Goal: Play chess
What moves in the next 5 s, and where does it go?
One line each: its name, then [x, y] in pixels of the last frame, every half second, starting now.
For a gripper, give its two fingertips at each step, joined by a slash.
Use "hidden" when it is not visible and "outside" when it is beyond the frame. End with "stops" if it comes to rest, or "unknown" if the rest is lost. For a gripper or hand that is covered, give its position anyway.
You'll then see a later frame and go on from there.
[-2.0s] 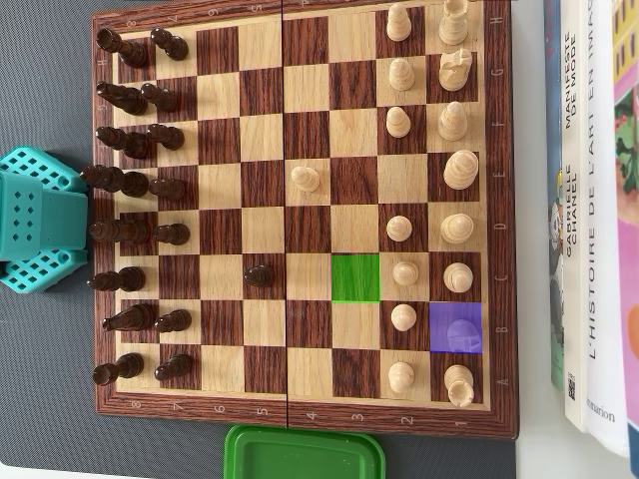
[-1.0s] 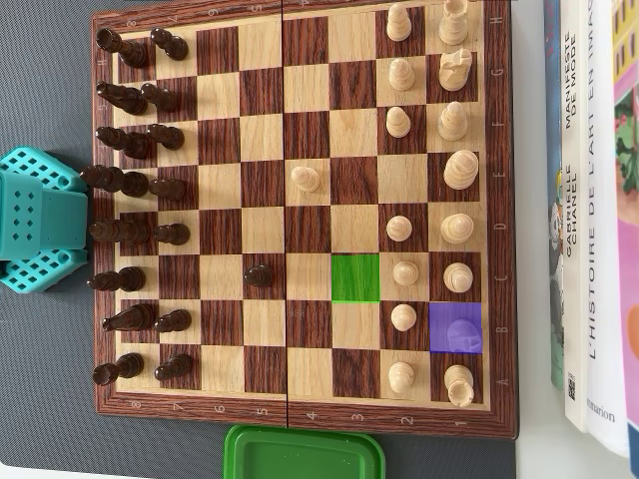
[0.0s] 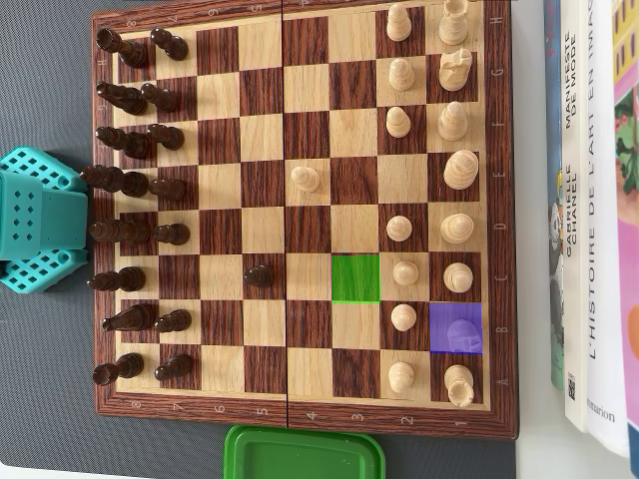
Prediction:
gripper: outside outside outside [137, 193]/[135, 214] [172, 208]/[172, 224] [197, 210]/[197, 226] [283, 269]/[281, 285] [361, 309]/[360, 325] [433, 304]/[433, 319] [464, 309]/[464, 324] [466, 322]/[466, 338]

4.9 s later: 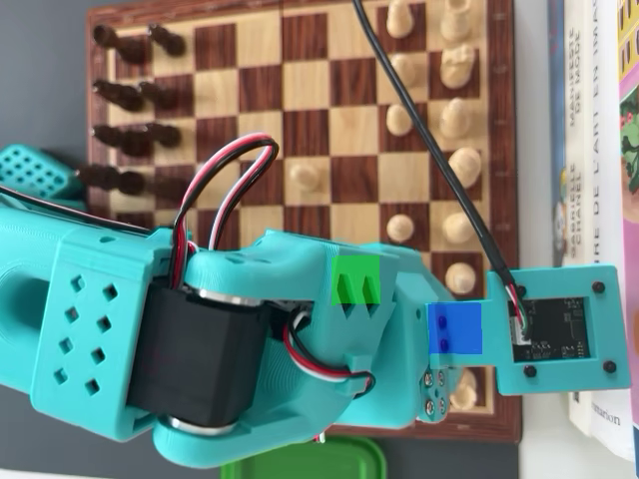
gripper: [467, 316]/[468, 331] [466, 324]/[466, 351] [481, 323]/[481, 350] [480, 321]/[481, 347] [478, 307]/[479, 333] [478, 309]/[479, 334] [476, 313]/[477, 320] [473, 325]/[473, 331] [482, 329]/[482, 335] [481, 329]/[481, 329] [481, 329]/[481, 329]

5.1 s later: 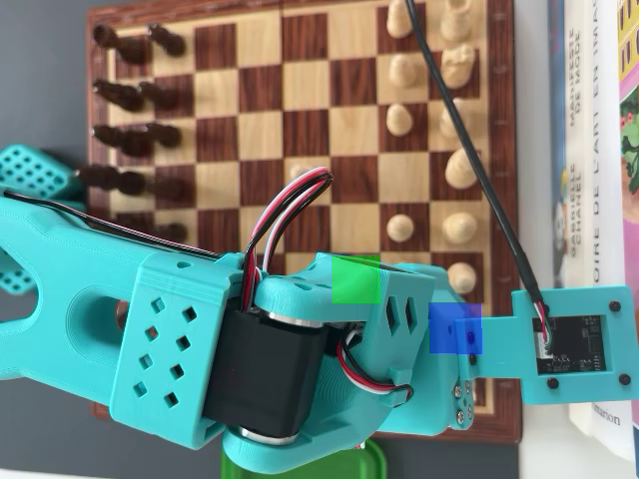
gripper: [481, 329]/[481, 329] [482, 333]/[482, 333] [445, 332]/[445, 332] [379, 317]/[379, 317] [322, 234]/[322, 234] [341, 252]/[341, 252] [354, 271]/[354, 271] [354, 271]/[354, 271] [356, 271]/[356, 271] stops

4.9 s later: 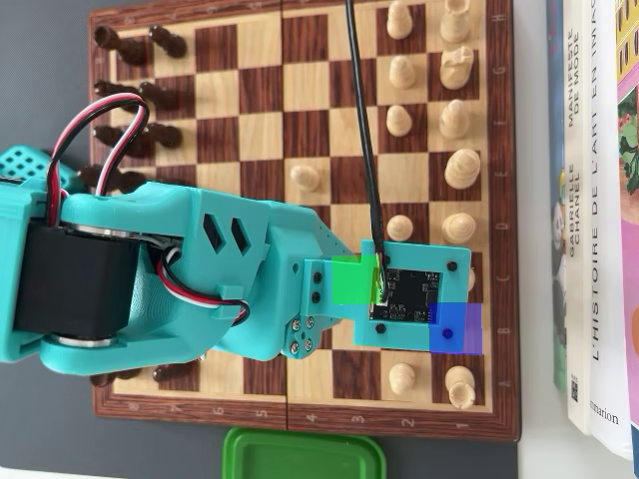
gripper: [360, 272]/[360, 272] [360, 272]/[360, 275] [361, 272]/[360, 281] [362, 269]/[360, 279] [366, 263]/[364, 273] [340, 266]/[338, 279] [270, 277]/[268, 292] [270, 271]/[267, 287] [280, 245]/[278, 263] [252, 230]/[250, 248] [190, 205]/[189, 225]

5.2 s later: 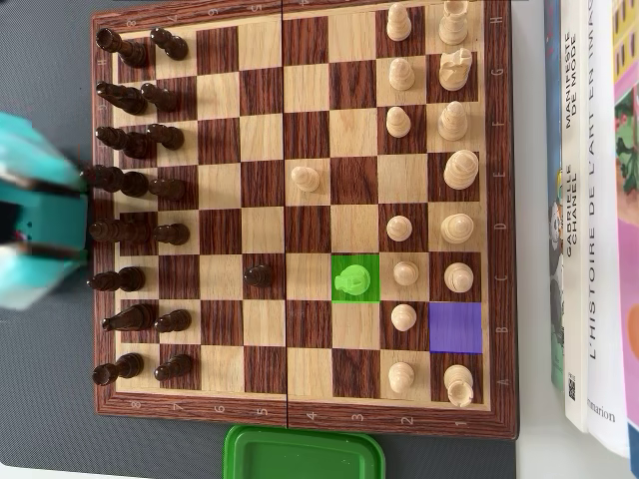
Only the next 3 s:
gripper: [110, 197]/[109, 219] outside outside outside outside outside outside

